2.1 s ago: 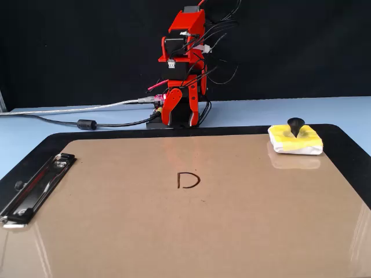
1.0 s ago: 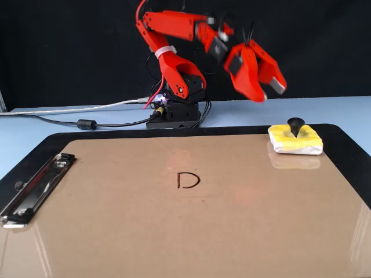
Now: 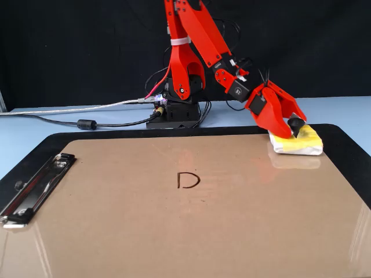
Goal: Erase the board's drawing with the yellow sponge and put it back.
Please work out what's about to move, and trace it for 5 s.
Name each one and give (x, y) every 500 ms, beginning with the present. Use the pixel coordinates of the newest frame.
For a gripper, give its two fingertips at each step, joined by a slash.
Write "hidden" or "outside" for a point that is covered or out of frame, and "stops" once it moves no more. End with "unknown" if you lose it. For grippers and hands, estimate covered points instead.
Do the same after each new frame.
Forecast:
yellow sponge with black knob: (296, 140) (296, 140) (276, 128) (232, 119) (195, 147) (181, 156) (184, 152) (187, 149) (195, 158) (197, 157) (196, 167)
red robot gripper: (290, 137)/(305, 122) (296, 139)/(307, 128) (275, 127)/(287, 120) (227, 117)/(246, 113) (185, 144)/(205, 144) (170, 153)/(191, 155) (173, 150)/(193, 151) (176, 147)/(196, 147) (185, 157)/(206, 156) (187, 156)/(207, 156) (184, 166)/(206, 166)

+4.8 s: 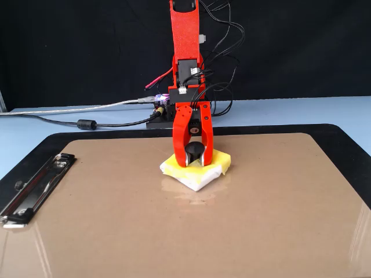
yellow sponge with black knob: (195, 166) (197, 168) (196, 149) (179, 160) (180, 156) (181, 153) (180, 157) (197, 156) (239, 148) (281, 141) (297, 138)
red robot gripper: (184, 166)/(205, 166) (185, 167)/(207, 166) (185, 148)/(206, 147) (166, 158)/(186, 159) (168, 153)/(188, 155) (169, 150)/(190, 151) (168, 154)/(188, 155) (187, 154)/(205, 154) (234, 148)/(248, 143) (282, 141)/(292, 133) (301, 129)/(313, 116)

